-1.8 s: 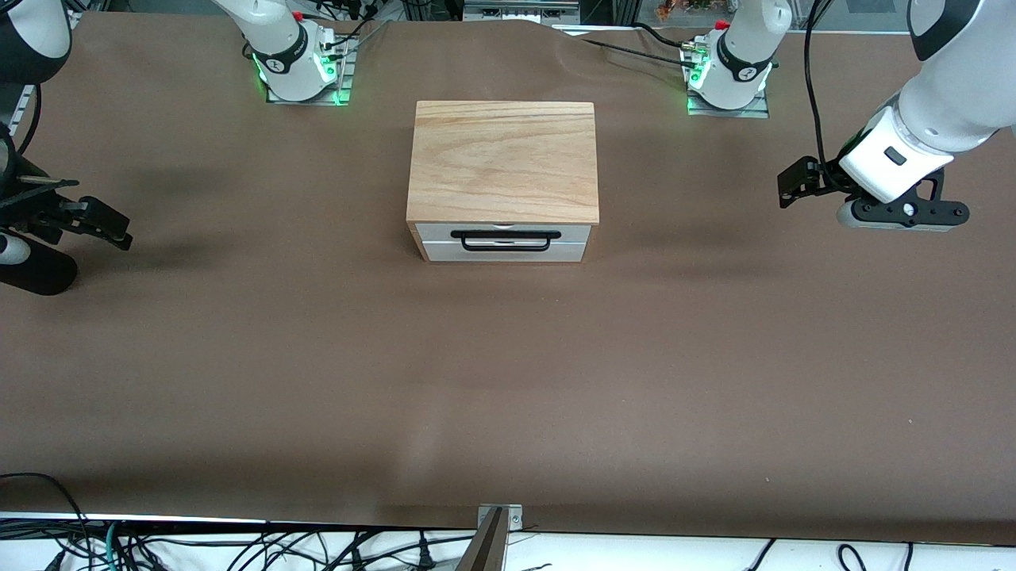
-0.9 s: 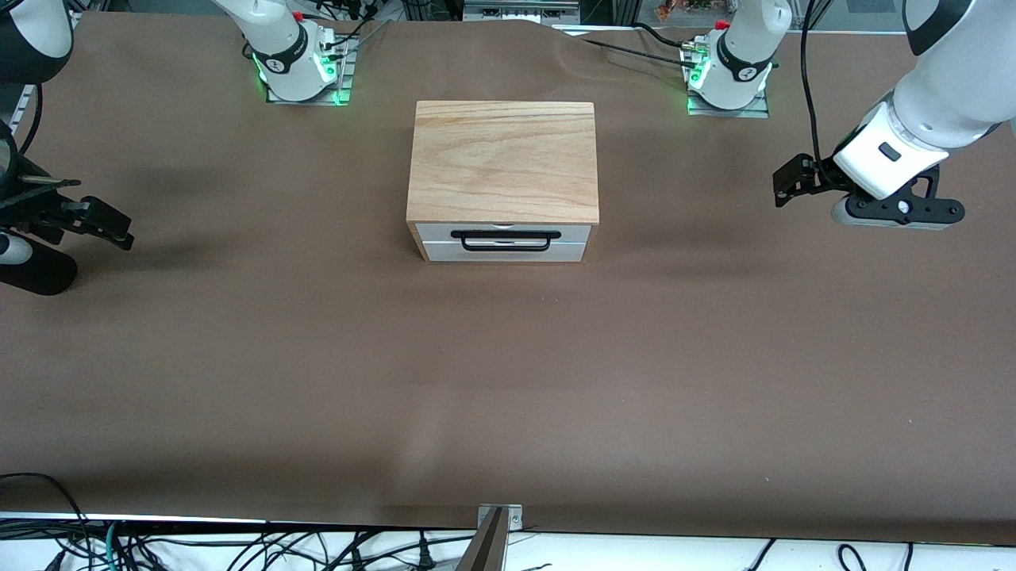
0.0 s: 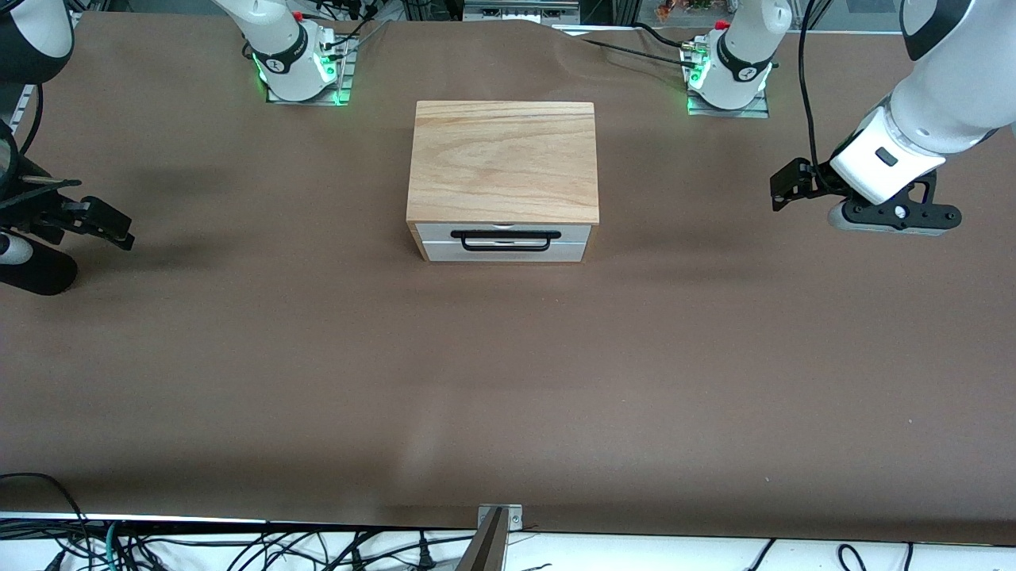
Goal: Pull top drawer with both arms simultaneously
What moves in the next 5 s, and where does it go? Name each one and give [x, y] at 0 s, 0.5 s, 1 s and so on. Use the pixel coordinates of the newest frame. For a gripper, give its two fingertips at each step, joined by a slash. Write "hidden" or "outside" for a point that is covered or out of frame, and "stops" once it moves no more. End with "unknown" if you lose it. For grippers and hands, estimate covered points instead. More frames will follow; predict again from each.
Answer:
robot's left gripper: [776, 204]/[837, 208] [775, 203]/[836, 207] [723, 199]/[781, 210] [662, 204]/[708, 217] [619, 218]/[656, 230] [582, 252]/[600, 273] [568, 263]/[573, 280] [552, 265]/[555, 280] [539, 248]/[541, 256] [531, 239]/[532, 245] [531, 241]/[532, 245]
robot's right gripper: [64, 239]/[127, 244] [64, 239]/[127, 244] [64, 239]/[127, 244] [79, 245]/[140, 250] [199, 268]/[245, 268] [289, 281]/[316, 283] [351, 291]/[362, 287] [414, 282]/[415, 271] [447, 269]/[445, 253] [465, 255]/[460, 236] [477, 246]/[472, 231]

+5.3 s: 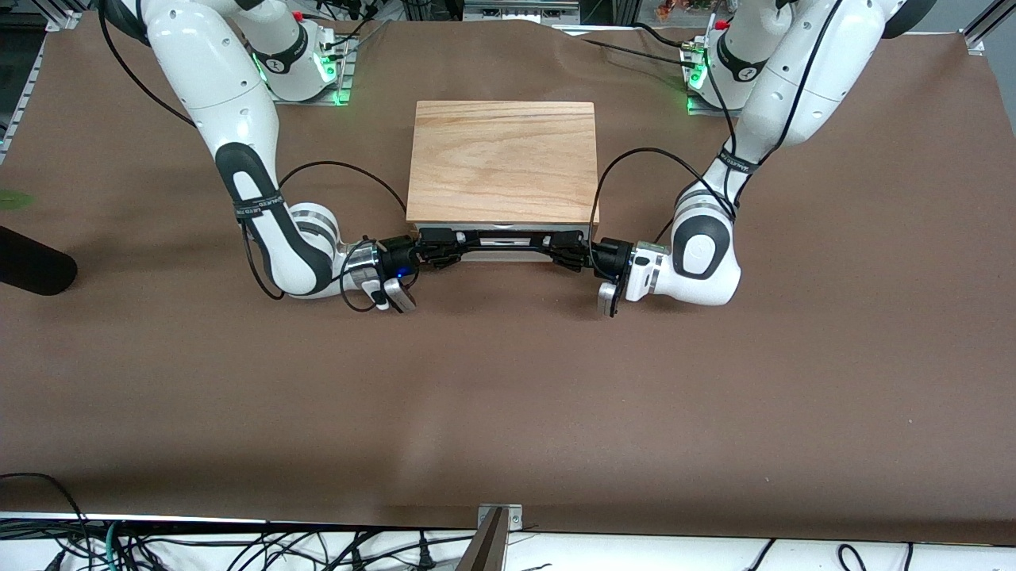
wooden drawer with white front and black handle: [503, 179] [503, 179] [503, 179] [503, 179] [503, 184] [501, 204] [499, 223] [498, 241] [497, 259] [502, 268] [502, 268]
robot's left gripper: [531, 241]/[532, 245] [531, 241]/[532, 245] [531, 241]/[532, 245] [531, 241]/[532, 245] [531, 245]/[532, 249] [530, 268]/[531, 272] [527, 290]/[528, 293] [526, 312]/[527, 315] [523, 323]/[525, 325] [529, 329]/[531, 332] [534, 331]/[540, 341]
robot's right gripper: [481, 242]/[478, 234] [475, 247]/[473, 240] [475, 244]/[473, 240] [474, 244]/[473, 240] [474, 249]/[473, 246] [472, 271]/[471, 268] [468, 292]/[467, 289] [466, 314]/[465, 311] [463, 324]/[463, 321] [444, 338]/[442, 331] [436, 344]/[433, 329]

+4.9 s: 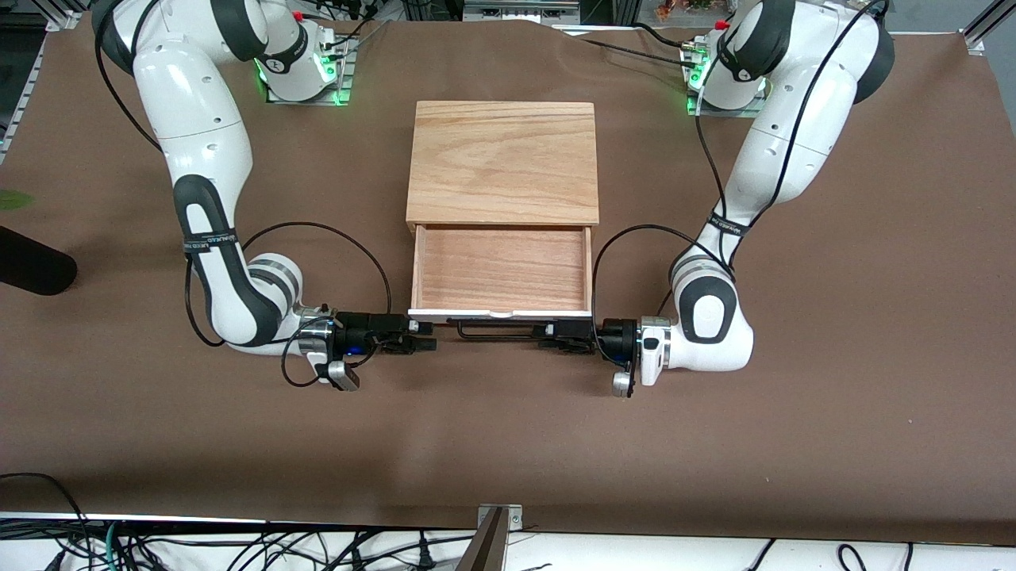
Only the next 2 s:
robot's left gripper: [533, 331]/[538, 340] [550, 333]/[566, 342] [637, 333]/[672, 354] [722, 277]/[774, 295] [798, 219]/[860, 229]
robot's right gripper: [437, 343]/[434, 328] [391, 363]/[398, 346] [328, 384]/[356, 374] [276, 387]/[323, 383] [100, 340]/[160, 342]

